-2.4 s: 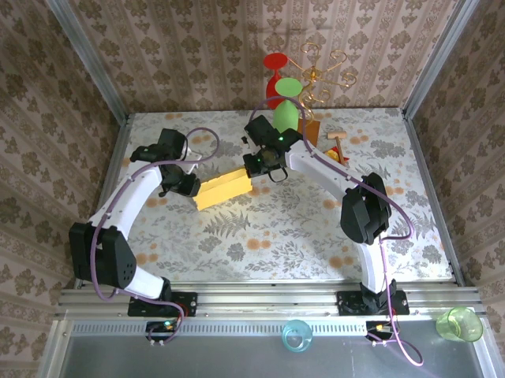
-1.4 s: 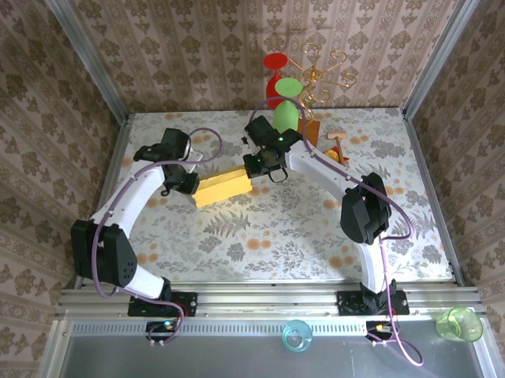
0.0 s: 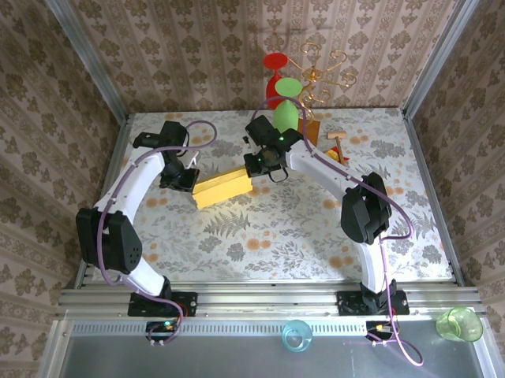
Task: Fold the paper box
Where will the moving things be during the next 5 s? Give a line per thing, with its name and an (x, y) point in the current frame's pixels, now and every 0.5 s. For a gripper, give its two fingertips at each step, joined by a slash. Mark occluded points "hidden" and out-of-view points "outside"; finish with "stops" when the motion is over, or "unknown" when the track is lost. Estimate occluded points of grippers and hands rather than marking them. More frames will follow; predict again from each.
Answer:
robot's left gripper: (190, 190)/(190, 190) (191, 191)/(191, 191) (194, 191)/(195, 191) (198, 191)/(198, 191) (199, 191)/(200, 191) (200, 190)/(200, 190) (200, 187)/(203, 186) (196, 183)/(202, 178) (199, 187)/(207, 183) (196, 187)/(204, 185) (198, 187)/(203, 186)
robot's right gripper: (252, 171)/(252, 171) (251, 171)/(254, 171) (250, 173)/(259, 174) (230, 190)/(238, 196) (221, 186)/(226, 193) (220, 185)/(224, 191) stops

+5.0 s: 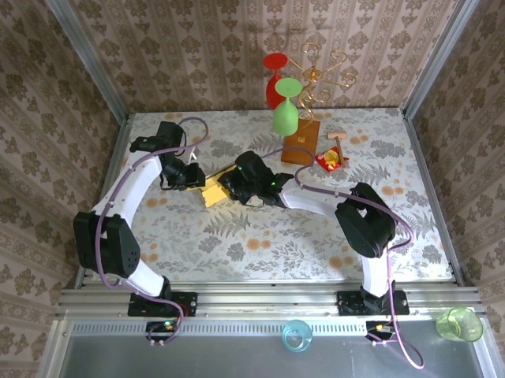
robot's left gripper: (198, 187)/(203, 186) (199, 187)/(202, 186) (199, 187)/(201, 187) (200, 192)/(202, 192) (181, 175)/(190, 168) (192, 185)/(196, 176) (195, 185)/(197, 179) (196, 186)/(199, 180) (197, 187)/(200, 181) (197, 187)/(201, 182) (199, 190)/(204, 184)

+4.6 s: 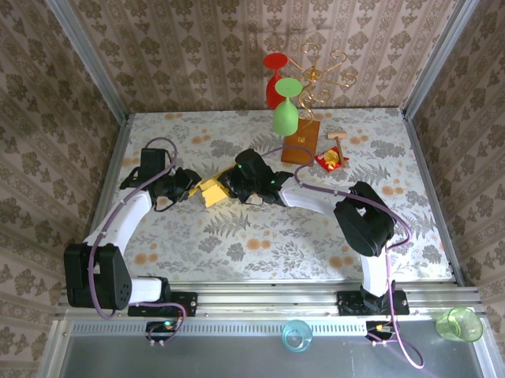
robot's left gripper: (197, 187)/(201, 182) (200, 191)/(206, 184) (197, 193)/(202, 185) (189, 198)/(196, 190) (179, 187)/(186, 179) (173, 172)/(181, 166) (187, 174)/(195, 169) (191, 176)/(198, 171) (193, 178)/(200, 173) stops
robot's right gripper: (219, 182)/(222, 186) (221, 182)/(223, 186) (224, 190)/(226, 193) (244, 177)/(250, 184) (248, 167)/(254, 174) (247, 174)/(252, 181) (249, 174)/(254, 181) (251, 171)/(257, 181) (251, 167)/(257, 175) stops

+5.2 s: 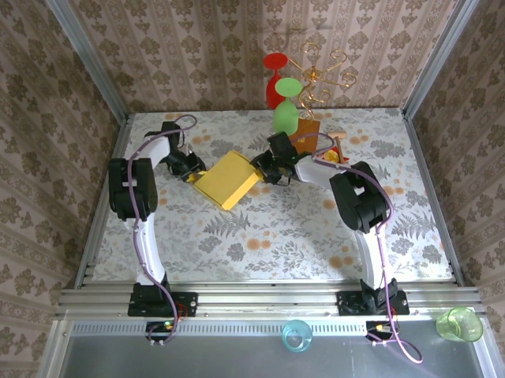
yellow paper box: (228, 180) (229, 180) (230, 180) (230, 180) (230, 181) (233, 184) (236, 186) (236, 191) (237, 196) stops
robot's left gripper: (198, 178)/(205, 174) (199, 181)/(207, 177) (200, 182)/(207, 178) (201, 185)/(208, 180) (201, 185)/(208, 181) (205, 190)/(213, 186) (207, 192)/(214, 188) (210, 190)/(217, 186) (213, 189)/(220, 185) (216, 188)/(223, 183) (214, 195)/(221, 189)
robot's right gripper: (253, 167)/(258, 174) (253, 167)/(258, 174) (252, 164)/(257, 172) (250, 162)/(256, 171) (250, 163)/(255, 171) (253, 169)/(257, 173) (251, 164)/(258, 172) (257, 177)/(267, 185) (252, 195)/(262, 204) (254, 178)/(263, 187) (262, 182)/(272, 191)

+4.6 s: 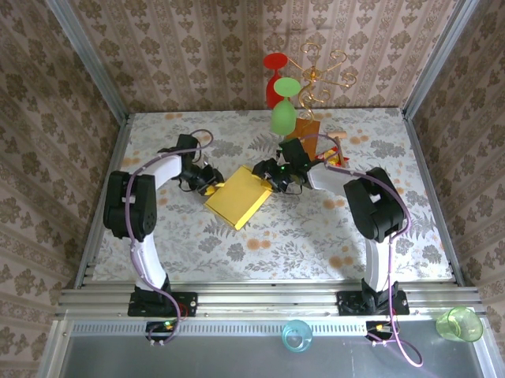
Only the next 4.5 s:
yellow paper box: (239, 197) (238, 198) (239, 198) (240, 198) (240, 199) (238, 199) (231, 197) stops
robot's left gripper: (216, 190)/(223, 185) (213, 195)/(220, 190) (214, 199)/(220, 193) (214, 199)/(220, 193) (215, 198)/(220, 193) (213, 198)/(217, 192) (197, 202)/(206, 190) (191, 203)/(199, 191) (151, 196)/(170, 176) (134, 221)/(162, 211)
robot's right gripper: (253, 175)/(261, 184) (258, 197)/(268, 205) (236, 219)/(245, 228) (234, 220)/(243, 229) (232, 220)/(240, 230) (229, 219)/(236, 229) (231, 215)/(238, 225) (242, 206)/(249, 215) (346, 165)/(370, 183) (347, 192)/(376, 196)

